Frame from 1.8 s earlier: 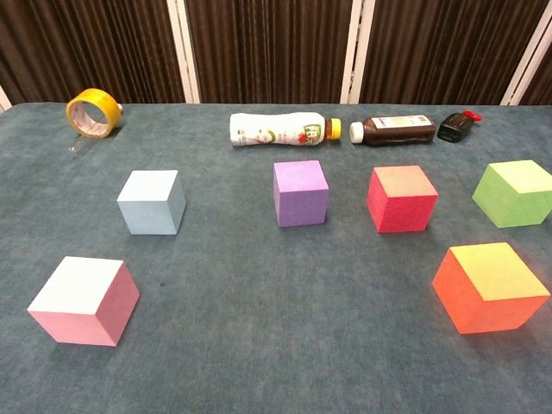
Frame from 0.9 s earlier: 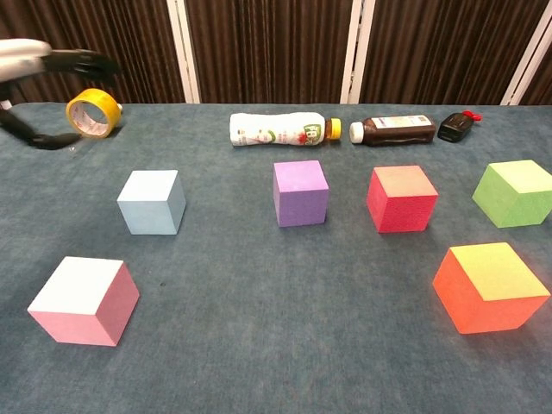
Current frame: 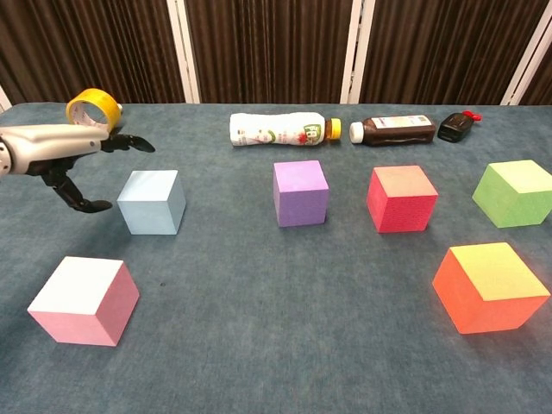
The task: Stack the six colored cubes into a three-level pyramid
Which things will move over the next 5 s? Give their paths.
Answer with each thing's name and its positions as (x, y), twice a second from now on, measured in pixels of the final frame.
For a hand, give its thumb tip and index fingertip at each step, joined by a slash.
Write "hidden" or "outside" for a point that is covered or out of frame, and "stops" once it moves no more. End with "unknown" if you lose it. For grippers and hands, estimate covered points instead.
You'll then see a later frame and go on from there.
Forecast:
light blue cube: (153, 201) (154, 201) (215, 192) (244, 190) (253, 190) (251, 193) (260, 194) stops
purple cube: (300, 192) (300, 192) (300, 192) (300, 192) (304, 193) (305, 194) (310, 195) (314, 197) stops
left robot hand: (112, 204)/(154, 151) (137, 214)/(172, 170) (201, 204)/(227, 161) (232, 202)/(256, 160) (241, 201)/(265, 160) (240, 204)/(264, 163) (249, 204)/(273, 164) (252, 209)/(282, 162) (237, 203)/(272, 153) (162, 154)/(193, 92) (83, 151)/(116, 81)
right robot hand: outside outside outside outside outside outside outside outside outside (550, 166)/(524, 105) (442, 206)/(412, 150)

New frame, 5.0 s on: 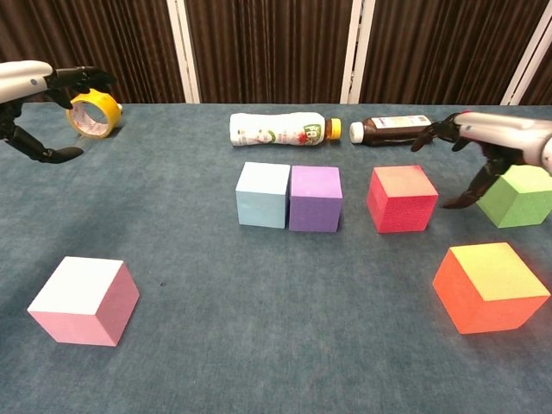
light blue cube: (263, 194) (263, 194) (263, 194) (256, 195) (252, 195) (252, 195) (252, 195) (250, 195) (247, 196) stops
purple cube: (315, 198) (315, 198) (315, 198) (307, 196) (301, 196) (301, 196) (301, 196) (300, 196) (296, 196) stops
red cube: (401, 198) (393, 197) (375, 197) (355, 195) (348, 194) (348, 194) (348, 194) (347, 194) (343, 195) stops
left robot hand: (83, 151)/(116, 81) (81, 154)/(114, 81) (78, 156)/(111, 81) (73, 158)/(106, 82) (72, 159)/(104, 85) (72, 161)/(104, 86) stops
right robot hand: (442, 206)/(412, 150) (416, 210)/(396, 161) (389, 212)/(375, 165) (367, 210)/(355, 164) (359, 208)/(348, 162) (358, 209)/(348, 162) (359, 208)/(348, 162) (358, 208)/(346, 162) (354, 209)/(342, 163) (357, 214)/(340, 164) (362, 212)/(348, 165)

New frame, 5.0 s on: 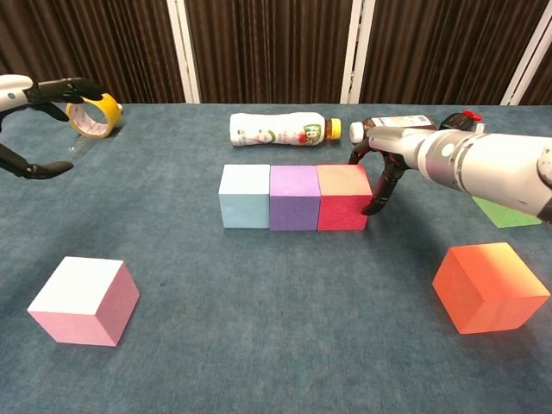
left robot hand: (73, 165)/(105, 91) (72, 166)/(105, 92) (83, 167)/(118, 97) (141, 177)/(179, 118) (192, 201)/(227, 149) (222, 210)/(248, 160) (229, 205)/(249, 165) stops
right robot hand: (362, 212)/(348, 165) (357, 212)/(345, 165) (356, 216)/(339, 154) (414, 154)/(393, 79) (492, 136)/(466, 51) (516, 145)/(490, 59) (520, 148)/(495, 63) (519, 147)/(494, 63) (522, 147)/(499, 63) (527, 145)/(503, 61) (530, 144)/(506, 61)

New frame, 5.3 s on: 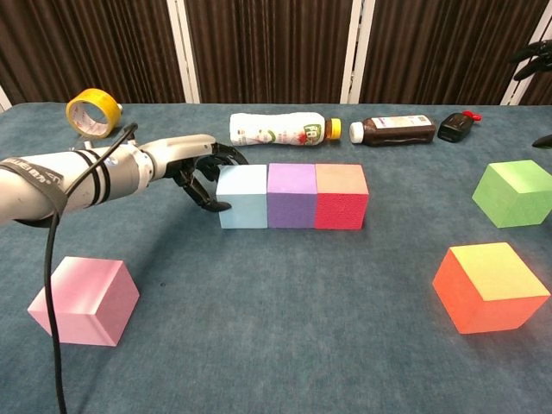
green cube: (516, 193) (516, 193) (516, 193) (516, 193) (516, 193) (516, 193) (516, 193) (516, 193) (461, 160) (393, 121) (363, 130)
left robot hand: (231, 206)/(248, 165) (229, 212)/(252, 160) (203, 207)/(232, 154) (219, 190)/(248, 139) (222, 188)/(249, 137) (167, 164)/(188, 106) (89, 154)/(110, 90) (51, 171)/(72, 103) (40, 185)/(66, 113) (40, 183)/(65, 109) (39, 190)/(65, 117)
right robot hand: (531, 145)/(508, 61) (532, 149)/(508, 66) (534, 148)/(511, 65) (540, 149)/(516, 66) (547, 152)/(522, 68) (550, 170)/(516, 88) (550, 202)/(507, 131) (533, 209)/(499, 162) (480, 179)/(443, 121) (408, 137)/(390, 78) (374, 145)/(356, 92)

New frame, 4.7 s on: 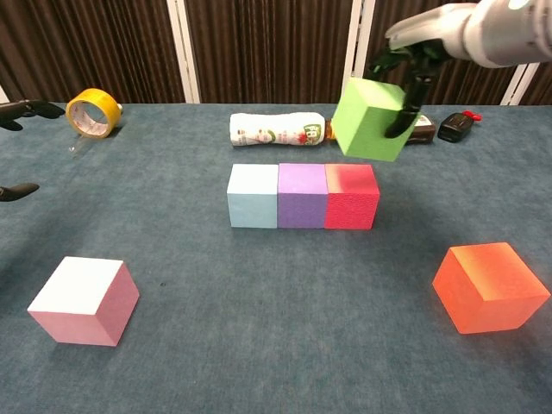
green cube: (373, 119) (358, 135) (344, 147) (338, 152) (336, 156) stops
left robot hand: (40, 186)/(66, 112) (38, 193)/(64, 119) (36, 198)/(61, 125) (32, 201)/(57, 129) (31, 204)/(55, 131) (31, 204)/(54, 132) (30, 206)/(53, 134) stops
right robot hand: (386, 135)/(367, 79) (368, 150)/(350, 99) (353, 162)/(336, 114) (346, 167)/(331, 119) (343, 171)/(329, 122) (342, 170)/(328, 122) (342, 171)/(329, 121) (338, 172)/(328, 122) (339, 174)/(328, 124) (338, 173)/(327, 123) (336, 174)/(324, 121)

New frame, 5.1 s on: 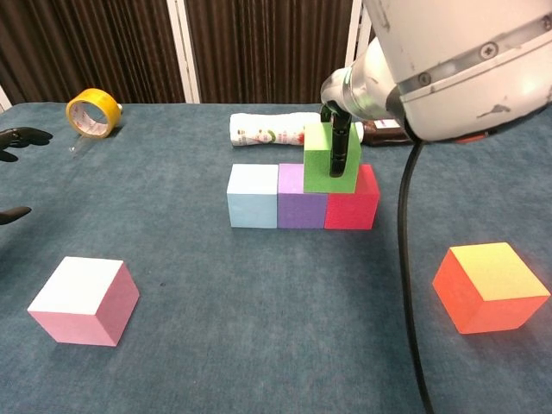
pink cube: (86, 300) (86, 300) (86, 300) (86, 300) (89, 298) (101, 290) (147, 201) (204, 143) (241, 146) (265, 152) (271, 154)
left robot hand: (32, 209)/(53, 136) (27, 204)/(51, 130) (10, 234)/(43, 155) (3, 274)/(48, 190) (23, 307)/(90, 224) (64, 306)/(115, 240) (125, 217)/(159, 160) (188, 154)/(212, 106) (229, 154)/(249, 110) (254, 159)/(271, 116) (260, 161)/(277, 119)
right robot hand: (336, 175)/(323, 121) (342, 163)/(326, 108) (395, 140)/(372, 85) (468, 128)/(440, 70) (536, 155)/(501, 95) (547, 171)/(516, 104) outside outside outside outside outside

